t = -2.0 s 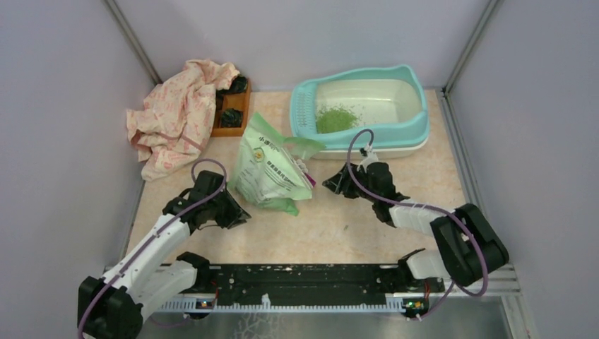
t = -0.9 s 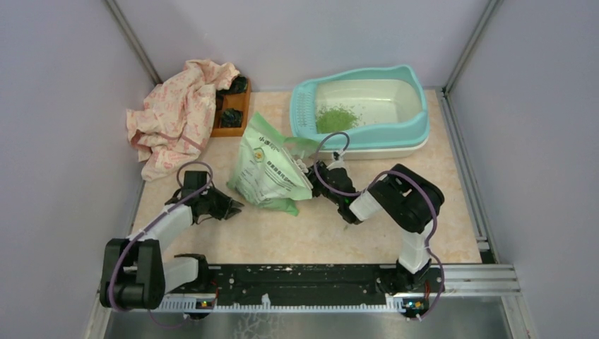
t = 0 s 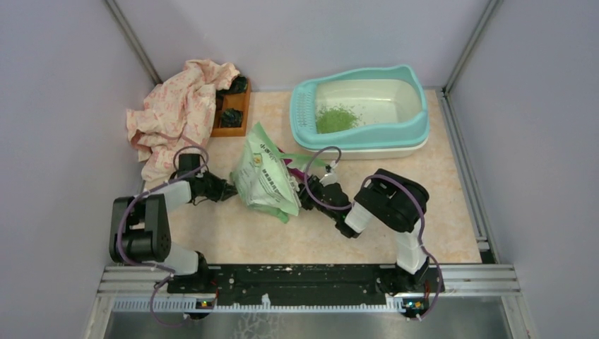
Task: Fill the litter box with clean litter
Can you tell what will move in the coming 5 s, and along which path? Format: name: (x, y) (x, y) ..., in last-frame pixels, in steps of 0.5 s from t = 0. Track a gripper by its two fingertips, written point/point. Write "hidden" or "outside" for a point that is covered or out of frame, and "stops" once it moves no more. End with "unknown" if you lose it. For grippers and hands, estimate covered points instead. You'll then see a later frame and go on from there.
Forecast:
magenta scoop: (295, 169) (286, 164) (287, 164) (287, 164) (287, 164) (288, 163) (288, 162) (287, 162) (291, 165) (303, 175) (311, 190)
robot's left gripper: (236, 191)/(237, 188) (236, 168)/(237, 166) (232, 160)/(234, 155) (220, 152)/(228, 138) (213, 149)/(225, 135) (212, 151)/(225, 137) (213, 152)/(226, 138) (212, 152)/(225, 138) (210, 149)/(223, 135) (210, 149)/(223, 135) (209, 154)/(222, 140)
robot's right gripper: (282, 190)/(285, 193) (268, 196)/(271, 198) (278, 199)/(286, 200) (298, 187)/(311, 180) (298, 187)/(311, 178) (294, 173)/(297, 172) (307, 185)/(316, 180) (285, 171)/(295, 165) (291, 171)/(295, 168) (308, 185)/(312, 182) (317, 202)/(323, 199)

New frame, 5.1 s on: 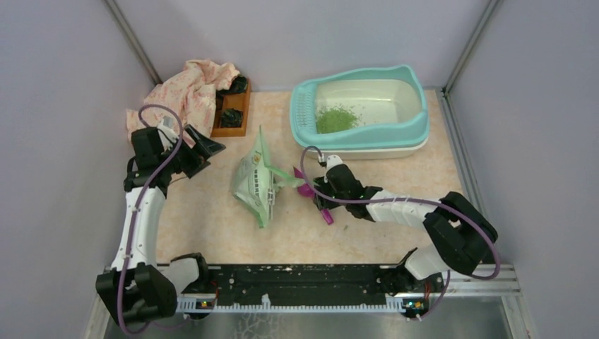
green litter bag: (256, 180) (258, 180) (257, 179) (261, 175) (266, 165) (268, 152) stops
robot's left gripper: (210, 161)/(223, 146) (222, 184)/(229, 175) (228, 193)/(231, 188) (244, 199)/(248, 191) (245, 185)/(250, 177) (244, 170)/(250, 160) (229, 156)/(241, 140) (224, 159)/(237, 148) (222, 184)/(237, 177) (228, 96)/(246, 96) (191, 106)/(220, 105)
robot's right gripper: (315, 200)/(324, 196) (303, 194)/(312, 192) (298, 210)/(302, 210) (277, 203)/(281, 203) (274, 194)/(278, 195) (274, 170)/(279, 170) (306, 158)/(314, 156) (348, 175)/(374, 170) (348, 196)/(369, 188) (300, 134)/(325, 124) (404, 136)/(435, 141)

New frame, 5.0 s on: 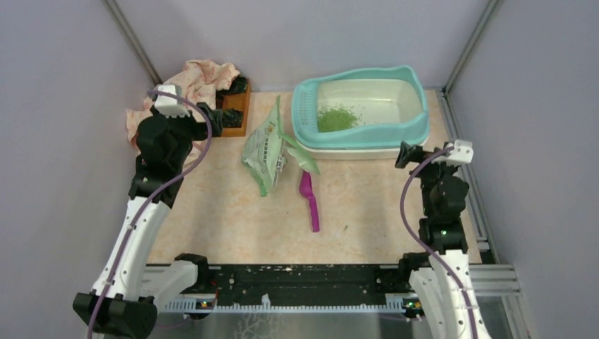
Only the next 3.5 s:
robot's left gripper: (190, 111)/(219, 109) (200, 160)/(225, 157) (198, 159)/(222, 155) (200, 165)/(222, 161) (195, 162)/(218, 158) (204, 162)/(227, 162) stops
robot's right gripper: (404, 141)/(435, 146) (409, 167)/(435, 178) (410, 162)/(437, 173) (403, 164)/(431, 174) (394, 167)/(421, 173) (391, 167)/(418, 171) stops

